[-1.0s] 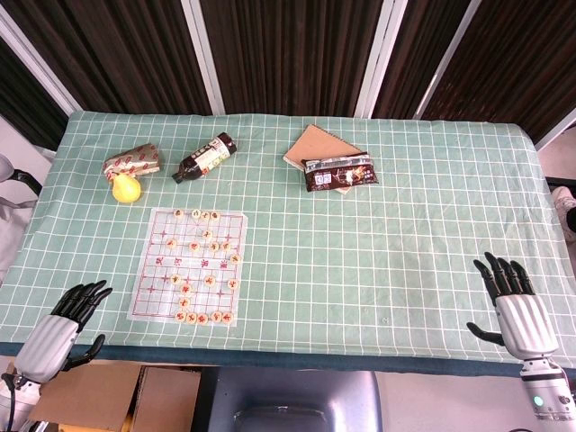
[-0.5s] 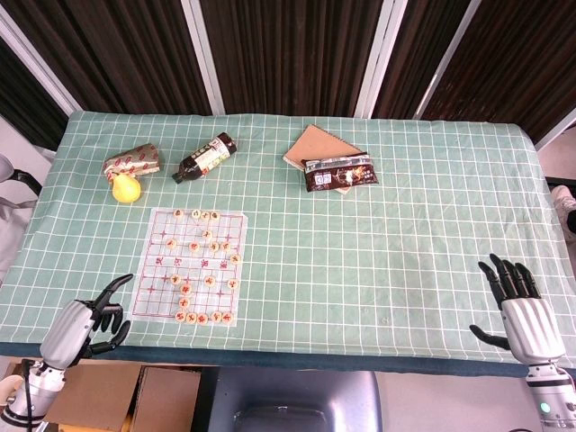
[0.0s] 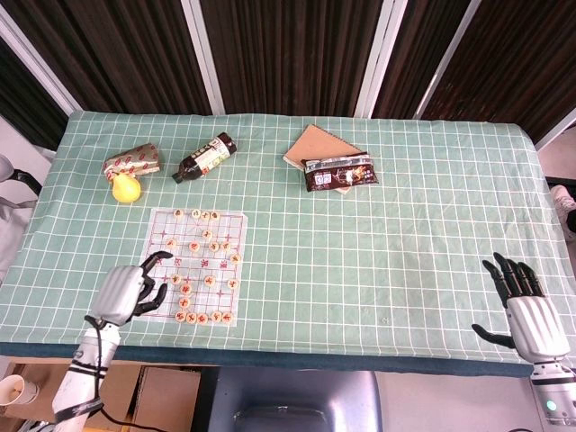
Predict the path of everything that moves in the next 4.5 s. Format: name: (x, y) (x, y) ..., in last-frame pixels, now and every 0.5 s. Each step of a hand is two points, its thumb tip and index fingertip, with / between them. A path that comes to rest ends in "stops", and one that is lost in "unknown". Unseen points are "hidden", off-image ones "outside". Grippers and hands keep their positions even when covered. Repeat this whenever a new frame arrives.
round wooden xiangqi piece with red character: (210, 281) (210, 281) (210, 281) (210, 281) (210, 280) (209, 279) (208, 276) (208, 272) (209, 268) (210, 267)
left robot hand: (166, 284)/(172, 256) (207, 286)/(214, 259) (213, 290)/(219, 268) (210, 286)/(215, 270) (209, 288)/(214, 274) (209, 285)/(212, 273) (207, 282)/(210, 270) (207, 279)/(210, 266) (208, 275)/(212, 261) (210, 274)/(217, 249)
right robot hand: (473, 326)/(483, 261) (478, 325)/(491, 260) (482, 325)/(497, 260) stops

